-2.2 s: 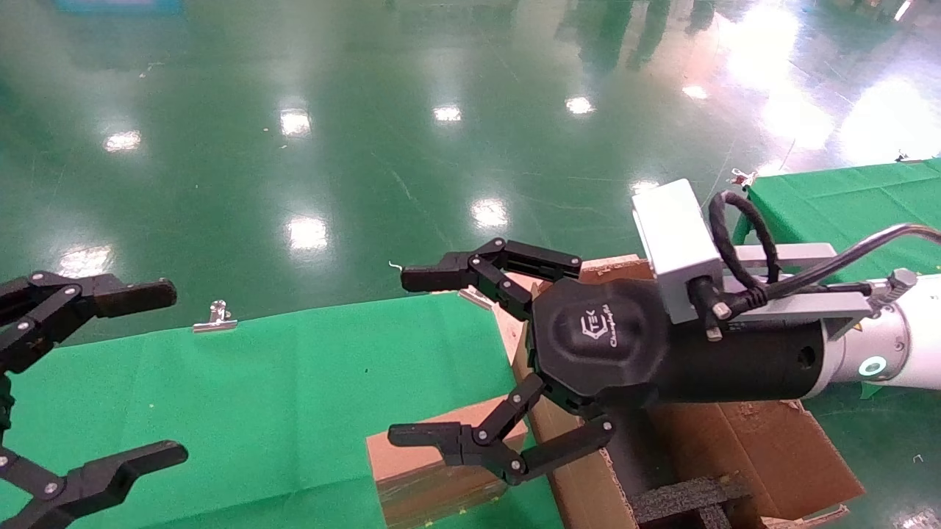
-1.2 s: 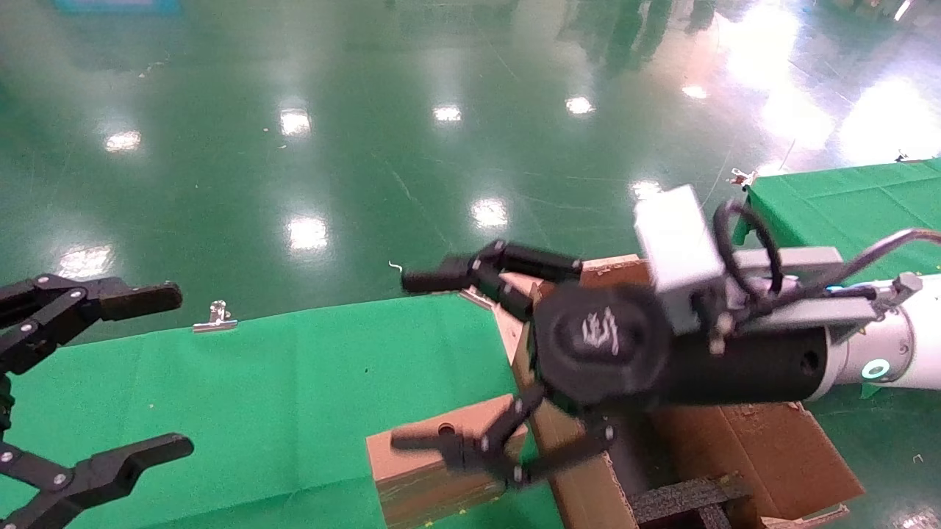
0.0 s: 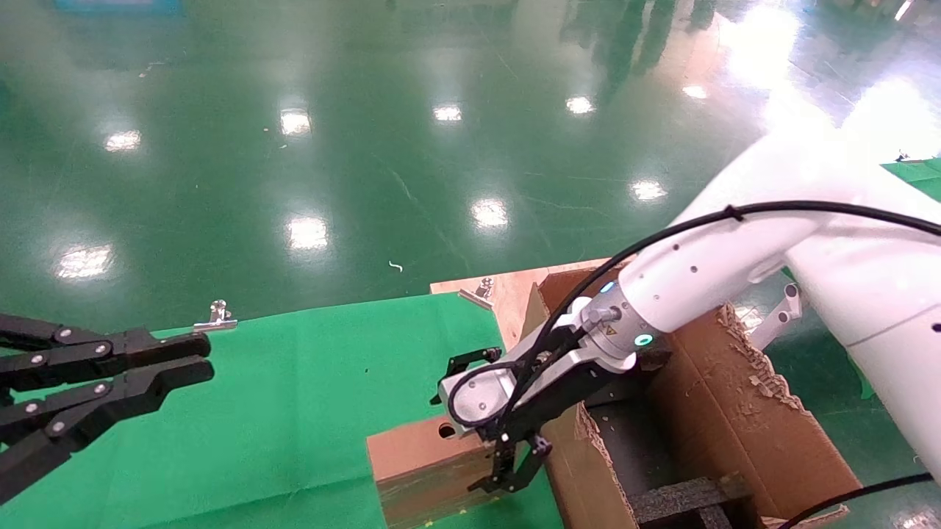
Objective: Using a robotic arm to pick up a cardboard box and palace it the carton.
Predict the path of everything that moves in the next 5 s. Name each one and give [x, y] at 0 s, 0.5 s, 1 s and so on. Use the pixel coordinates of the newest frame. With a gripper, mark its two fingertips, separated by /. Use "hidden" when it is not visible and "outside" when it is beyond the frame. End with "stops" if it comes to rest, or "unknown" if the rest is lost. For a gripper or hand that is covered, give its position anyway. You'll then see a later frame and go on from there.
small brown cardboard box: [445, 463] [445, 463] [445, 463] [444, 454] [429, 364] [422, 276] [511, 225] [660, 254] [703, 307] [696, 309] [744, 356]
robot's left gripper: [136, 384]/[132, 349] [136, 370]/[135, 362] [136, 376]/[134, 355] [131, 403]/[124, 334] [114, 437]/[103, 314] [104, 450]/[93, 307] stops
robot's right gripper: [463, 476]/[435, 407] [482, 468]/[447, 405] [479, 468]/[446, 408] [471, 461]/[448, 418] [458, 438]/[447, 416] [441, 280]/[435, 260] [510, 198]/[507, 177] [670, 219]/[669, 201] [716, 280]/[715, 262] [716, 287]/[715, 271] [756, 331]/[760, 319]

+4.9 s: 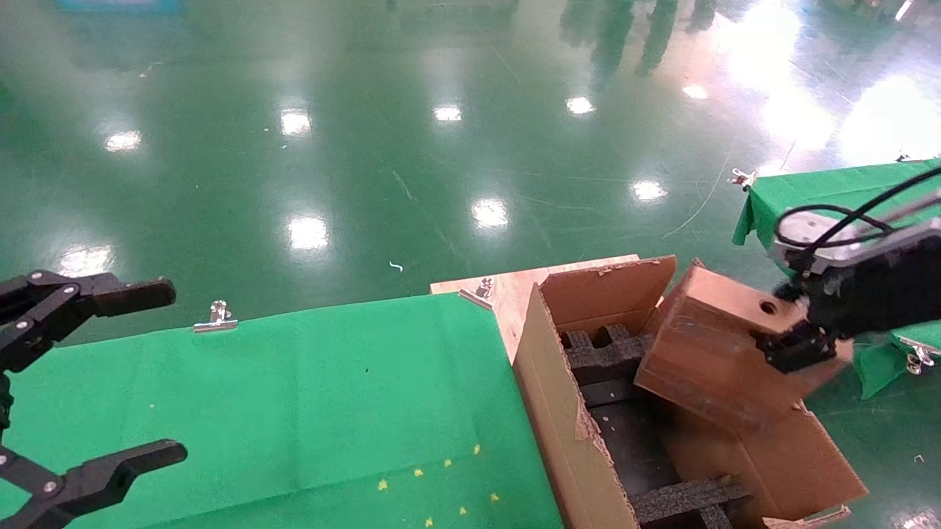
small brown cardboard box: [740, 350] [768, 388] [759, 391] [753, 386] [743, 385] [737, 381] [732, 386] [726, 401] [721, 415] [713, 428] [709, 434]
robot's right gripper: [750, 324]/[753, 311] [773, 364]/[783, 356] [767, 368]/[777, 362] [764, 362]/[776, 360] [748, 362]/[760, 360] [739, 341]/[751, 339] [736, 357]/[747, 355] [731, 387]/[742, 385] [729, 412]/[739, 410] [713, 430]/[723, 428] [706, 439]/[716, 436]

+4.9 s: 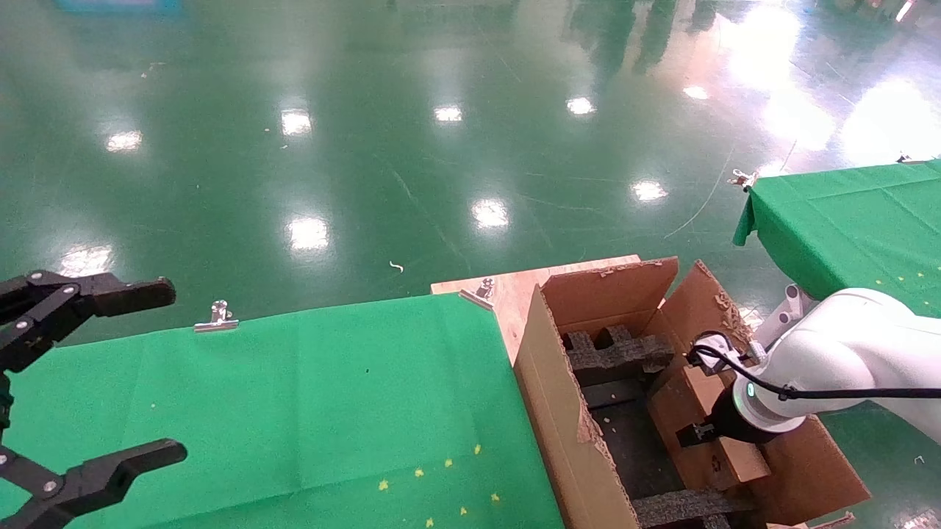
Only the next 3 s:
small brown cardboard box: [709, 433] [709, 435] [695, 434] [681, 432] stops
robot's right gripper: [706, 438]/[716, 435] [704, 437]/[716, 434] [693, 417]/[719, 410] [668, 350]/[712, 343] [582, 257]/[633, 256] [545, 264]/[596, 261] [480, 315]/[522, 295]

